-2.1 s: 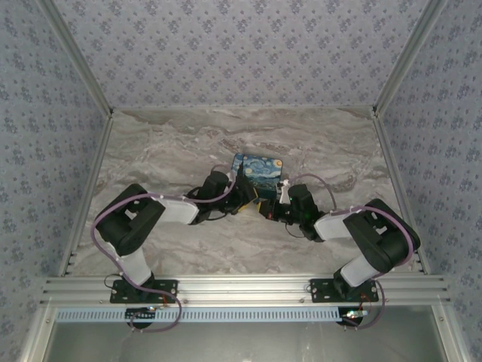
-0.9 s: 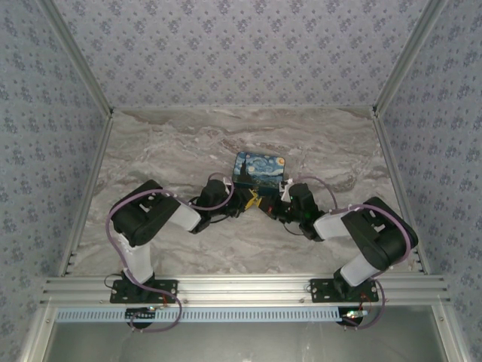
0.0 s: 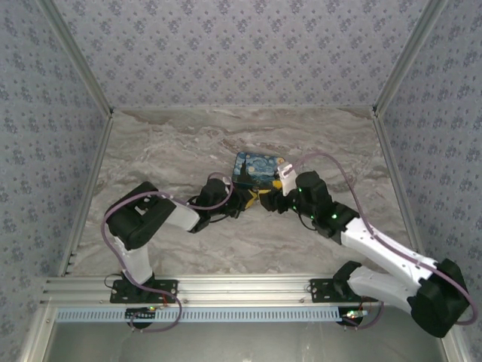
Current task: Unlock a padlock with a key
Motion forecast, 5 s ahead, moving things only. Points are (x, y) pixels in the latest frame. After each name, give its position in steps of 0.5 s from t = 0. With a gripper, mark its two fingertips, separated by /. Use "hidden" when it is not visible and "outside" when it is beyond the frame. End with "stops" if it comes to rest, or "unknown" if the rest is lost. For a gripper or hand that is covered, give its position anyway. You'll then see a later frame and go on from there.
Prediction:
robot's left gripper: (255, 195)/(255, 195) (254, 194)/(254, 194) (254, 194)/(254, 194) (255, 192)/(255, 192) (256, 193)/(256, 193) (256, 192)/(256, 192) (256, 190)/(256, 190) (256, 189)/(256, 189) (246, 195)/(250, 185) (225, 187)/(231, 175) (216, 166)/(228, 156)
robot's right gripper: (261, 190)/(274, 182) (265, 208)/(279, 184) (266, 213)/(271, 194) (262, 209)/(265, 197) (259, 201)/(263, 193) (260, 197)/(260, 196) (261, 194)/(261, 194) (261, 192)/(261, 192) (263, 197)/(264, 197) (266, 200)/(269, 201) (273, 199)/(286, 207)

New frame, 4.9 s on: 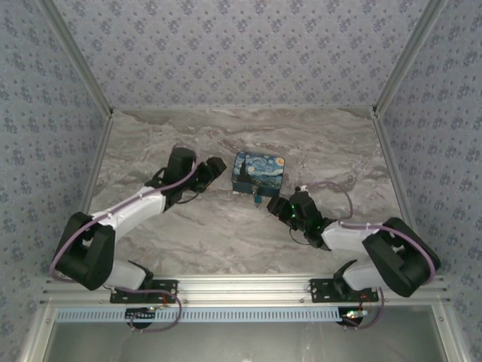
small silver key: (258, 206) (254, 206) (252, 206) (248, 205) (246, 203) (246, 202) (247, 202) (245, 204) (247, 203) (250, 201) (254, 202)
robot's left gripper: (214, 175)/(225, 164) (225, 165)/(238, 157) (229, 167)/(242, 160) (221, 178)/(232, 171) (219, 182)/(230, 174) stops
robot's right gripper: (271, 201)/(281, 208) (278, 198)/(298, 208) (275, 203)/(295, 211) (260, 198)/(274, 202) (253, 193)/(264, 195) (248, 190)/(257, 191) (248, 191)/(254, 191) (250, 194)/(255, 194) (254, 197)/(254, 197) (257, 195)/(258, 195) (264, 187)/(264, 187)

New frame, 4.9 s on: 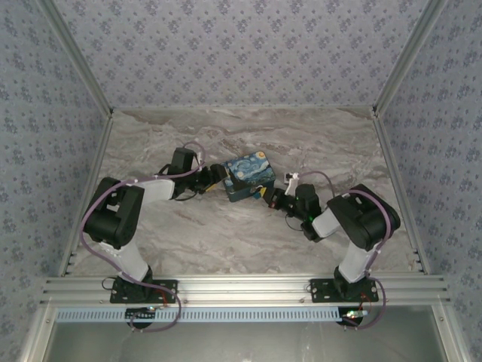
small blue padlock: (257, 195) (264, 205) (272, 215) (279, 225) (276, 231) (273, 237) stops
small silver key: (252, 200) (260, 211) (268, 221) (276, 232) (273, 239) (271, 245) stops
robot's left gripper: (216, 182)/(227, 174) (209, 183)/(224, 174) (184, 158)/(205, 156) (160, 155)/(186, 157) (159, 156)/(185, 157) (158, 158)/(185, 159) (153, 159)/(181, 160) (138, 163)/(168, 160) (128, 165)/(158, 162) (129, 172)/(157, 168) (136, 174)/(162, 172)
robot's right gripper: (263, 188)/(263, 189) (271, 187)/(271, 187) (279, 188)/(279, 188) (282, 217)/(282, 217) (282, 233)/(282, 233) (276, 233)/(276, 233) (274, 220)/(281, 221) (302, 180)/(322, 182) (328, 178)/(355, 182) (328, 177)/(354, 180) (322, 168)/(348, 169)

